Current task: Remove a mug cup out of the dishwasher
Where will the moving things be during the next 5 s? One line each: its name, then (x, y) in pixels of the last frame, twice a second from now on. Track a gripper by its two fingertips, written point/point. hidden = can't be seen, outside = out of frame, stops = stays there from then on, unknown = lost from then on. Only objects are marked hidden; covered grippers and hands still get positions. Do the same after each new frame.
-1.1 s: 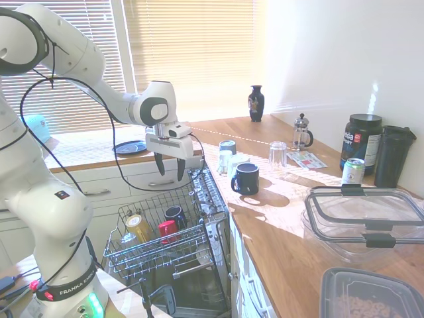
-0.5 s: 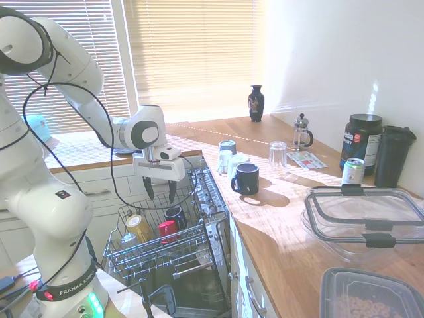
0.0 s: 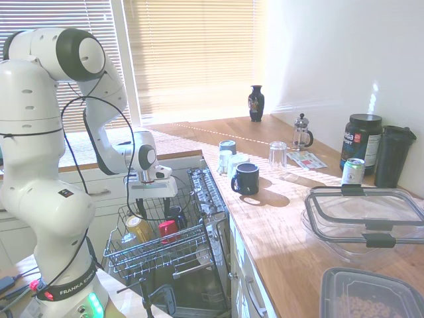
red mug: (169, 232) (169, 232) (169, 232) (169, 232) (169, 230) (167, 227) (165, 224) (162, 204) (164, 176) (188, 154) (211, 155)
gripper: (166, 217)/(147, 217) (172, 221)/(153, 224) (174, 227)/(156, 231) (183, 230)/(165, 235) (180, 231)/(165, 235) (178, 232)/(171, 234) (172, 233)/(170, 233) (158, 209)/(157, 209) (162, 181)/(162, 181) (185, 157)/(185, 157) (207, 163)/(207, 163)

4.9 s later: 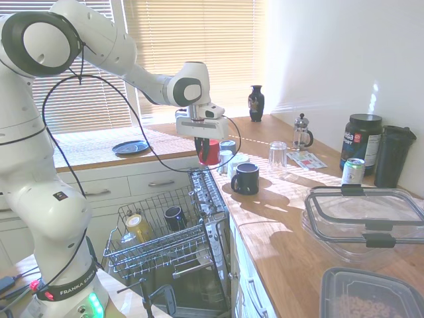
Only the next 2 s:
red mug: (209, 152) (218, 164) (223, 163) (230, 166) (231, 166)
white mug: (238, 167) (238, 167) (244, 166) (252, 166) (254, 166)
gripper: (204, 159)/(204, 159) (212, 170)/(212, 170) (217, 169)/(217, 169) (225, 171)/(225, 171) (226, 173)/(226, 172)

